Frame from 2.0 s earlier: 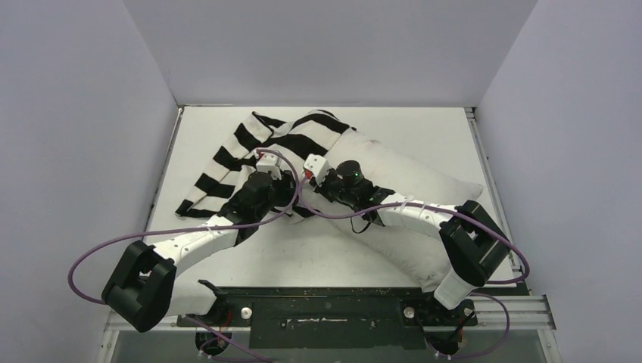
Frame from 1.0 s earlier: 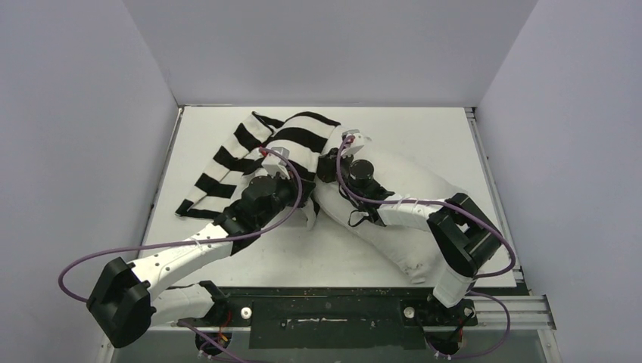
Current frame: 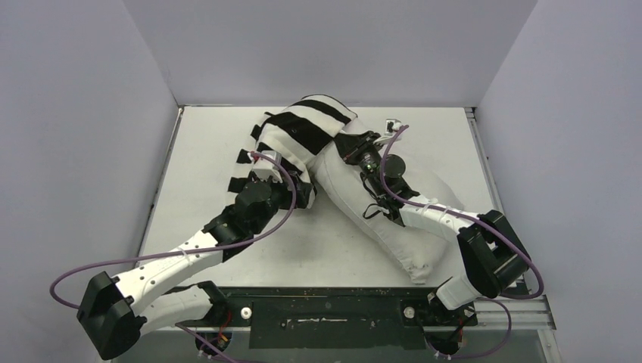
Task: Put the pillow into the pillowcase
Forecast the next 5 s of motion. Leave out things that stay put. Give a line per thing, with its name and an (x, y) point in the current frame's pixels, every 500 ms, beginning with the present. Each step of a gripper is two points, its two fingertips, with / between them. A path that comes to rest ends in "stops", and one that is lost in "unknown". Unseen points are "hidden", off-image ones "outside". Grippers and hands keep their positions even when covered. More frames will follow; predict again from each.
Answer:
white pillow: (373, 187) (372, 186) (372, 186) (368, 195) (363, 207) (365, 207) (364, 209) (359, 214) (355, 219) (355, 222) (360, 224)
black-and-white striped pillowcase: (293, 142) (299, 141) (300, 147) (290, 157) (285, 152) (283, 157) (280, 161) (278, 161) (276, 162) (282, 159) (292, 155)
robot's left gripper: (288, 181)/(310, 183) (308, 181)/(310, 181) (332, 197)/(333, 197) (326, 212)/(332, 213) (285, 178)/(306, 179) (275, 157)/(303, 161) (277, 158)/(306, 164) (282, 140)/(306, 147) (292, 144)/(305, 148) (333, 149)/(334, 150) (343, 163)/(345, 163)
robot's right gripper: (334, 133)/(336, 133) (338, 128)/(339, 129) (344, 122)/(346, 123) (333, 133)/(337, 135) (345, 138)/(365, 135) (348, 140)/(368, 136) (346, 152)/(347, 152) (330, 156)/(331, 155) (323, 161)/(325, 160) (327, 154)/(329, 154) (346, 149)/(348, 150)

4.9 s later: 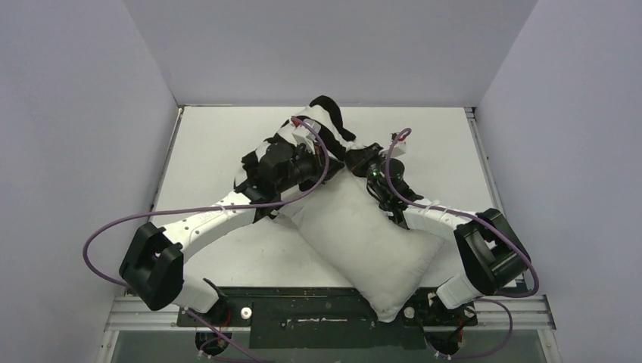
white pillow: (359, 225) (363, 215) (363, 215) (363, 216) (359, 207) (358, 203) (353, 197) (349, 192) stops
black-and-white striped pillowcase: (293, 154) (285, 162) (291, 159) (291, 157) (294, 151) (296, 145) (293, 139) (286, 134) (292, 134) stops
robot's left gripper: (343, 164)/(345, 164) (317, 143)/(332, 147) (262, 179)/(276, 175) (266, 196)/(277, 190) (267, 194)/(279, 190) (268, 180)/(278, 179) (279, 170)/(280, 170) (306, 190)/(308, 190) (265, 186)/(283, 181) (288, 175)/(289, 175) (297, 188)/(298, 188)
robot's right gripper: (345, 150)/(346, 151) (362, 141)/(381, 148) (326, 160)/(355, 148) (298, 199)/(322, 177) (311, 176)/(313, 174) (309, 171)/(311, 170) (311, 151)/(314, 151) (310, 148)/(313, 149) (317, 145)/(320, 145) (320, 141)/(322, 142) (323, 142)/(328, 145)

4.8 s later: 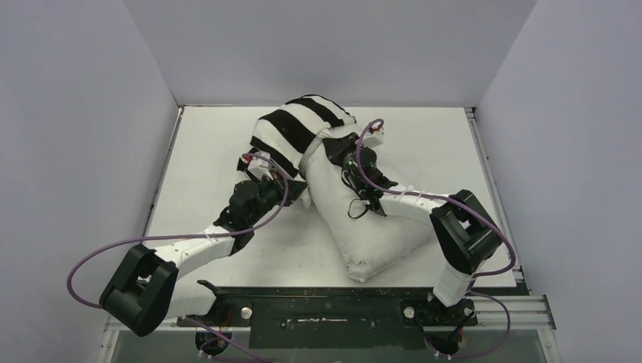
white pillow: (354, 190) (354, 193) (354, 196) (342, 183) (328, 173) (317, 192) (331, 225) (353, 208) (356, 206) (358, 208) (363, 207)
black-and-white striped pillowcase: (295, 135) (292, 139) (291, 141) (279, 135) (264, 136) (241, 155) (241, 194) (261, 188) (263, 182) (265, 181) (279, 170)
robot's left gripper: (305, 182)/(306, 182) (293, 188)/(295, 187) (292, 184)/(294, 184) (290, 181)/(292, 181) (309, 171)/(310, 171) (315, 157)/(317, 157) (304, 138)/(306, 138) (310, 122)/(330, 123) (298, 157)/(319, 162) (320, 159)/(322, 160) (344, 168)/(346, 168)
robot's right gripper: (326, 139)/(328, 140) (316, 149)/(338, 145) (298, 171)/(316, 148) (297, 162)/(299, 160) (288, 134)/(291, 133) (289, 141)/(291, 141) (282, 131)/(292, 132) (354, 119)/(377, 125) (341, 172)/(364, 163) (342, 184)/(349, 182) (354, 165)/(357, 166)

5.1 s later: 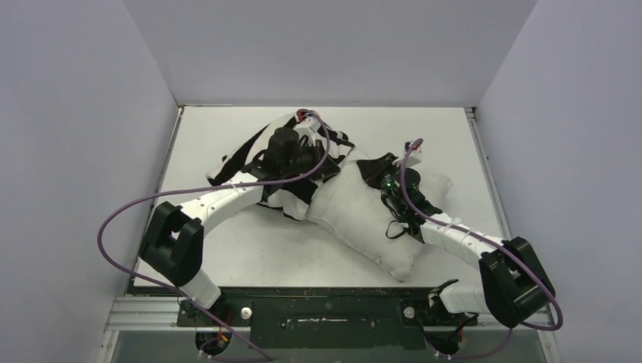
white pillow: (365, 207) (369, 204) (371, 203) (371, 203) (370, 198) (363, 185) (347, 178) (337, 195) (326, 211) (332, 214) (336, 214)
black-and-white striped pillowcase: (283, 166) (289, 155) (289, 151) (286, 151) (288, 150) (285, 146) (272, 146) (264, 145) (255, 144) (271, 152) (275, 154)
robot's left gripper: (339, 170)/(341, 170) (339, 155)/(351, 159) (287, 167)/(310, 173) (292, 187)/(294, 188) (290, 184)/(292, 184) (284, 183)/(286, 183) (291, 179)/(292, 179) (302, 146)/(304, 147) (314, 119)/(325, 120) (278, 127)/(296, 132) (295, 136)/(297, 136)
robot's right gripper: (360, 160)/(363, 161) (367, 151)/(380, 158) (329, 172)/(354, 159) (326, 192)/(351, 171) (312, 212)/(327, 182) (319, 171)/(321, 168) (318, 157)/(321, 155) (319, 162)/(323, 160) (327, 156)/(329, 156) (339, 163)/(342, 163) (338, 159)/(352, 159)

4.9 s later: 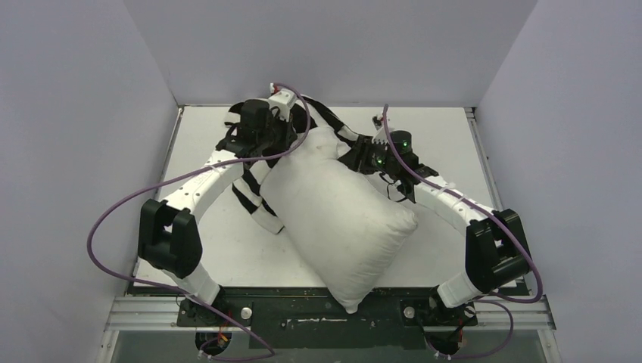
white pillow: (335, 215) (345, 213) (341, 215) (342, 216) (348, 219) (352, 217) (361, 205) (363, 201) (360, 196) (362, 191) (367, 189)
black-and-white striped pillowcase: (275, 154) (273, 153) (269, 158) (272, 153) (280, 145) (298, 137) (316, 129) (323, 126) (325, 126) stops
robot's left gripper: (294, 136)/(296, 136) (299, 135)/(301, 136) (303, 131)/(305, 132) (317, 135)/(319, 135) (328, 166)/(330, 166) (349, 155)/(350, 155) (335, 148)/(346, 149) (272, 149)/(286, 145) (272, 166)/(285, 159) (280, 170)/(293, 164) (305, 166)/(307, 166)
robot's right gripper: (338, 161)/(348, 161) (329, 127)/(351, 124) (312, 144)/(315, 144) (318, 140)/(320, 141) (332, 141)/(333, 143) (355, 138)/(357, 140) (367, 129)/(377, 138) (325, 124)/(355, 122) (305, 158)/(330, 145) (320, 143)/(323, 142) (331, 135)/(334, 135)

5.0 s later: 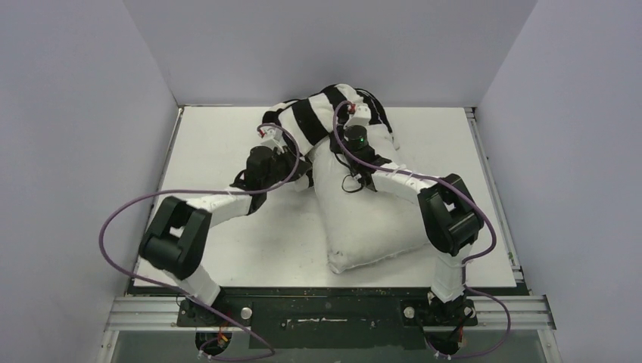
white pillow: (367, 189) (367, 185) (361, 180) (354, 174) (347, 170) (340, 187) (339, 212) (363, 203) (364, 197) (365, 191) (366, 187)
black-and-white striped pillowcase: (325, 121) (307, 132) (296, 132) (288, 128) (276, 129) (265, 131) (266, 131) (283, 147) (289, 143) (295, 139) (299, 136)
robot's left gripper: (309, 166)/(310, 165) (308, 188)/(310, 188) (303, 188)/(304, 187) (299, 188)/(301, 187) (318, 192)/(320, 192) (317, 158)/(319, 158) (335, 131)/(337, 131) (310, 127)/(328, 130) (312, 145)/(329, 151) (342, 150)/(343, 150) (350, 161)/(360, 164)
robot's right gripper: (332, 134)/(335, 134) (326, 133)/(337, 134) (317, 159)/(342, 139) (316, 166)/(319, 163) (309, 138)/(312, 138) (314, 139)/(316, 140) (318, 143)/(319, 145) (384, 119)/(399, 131) (356, 143)/(379, 136) (359, 159)/(361, 159) (361, 154)/(362, 155)

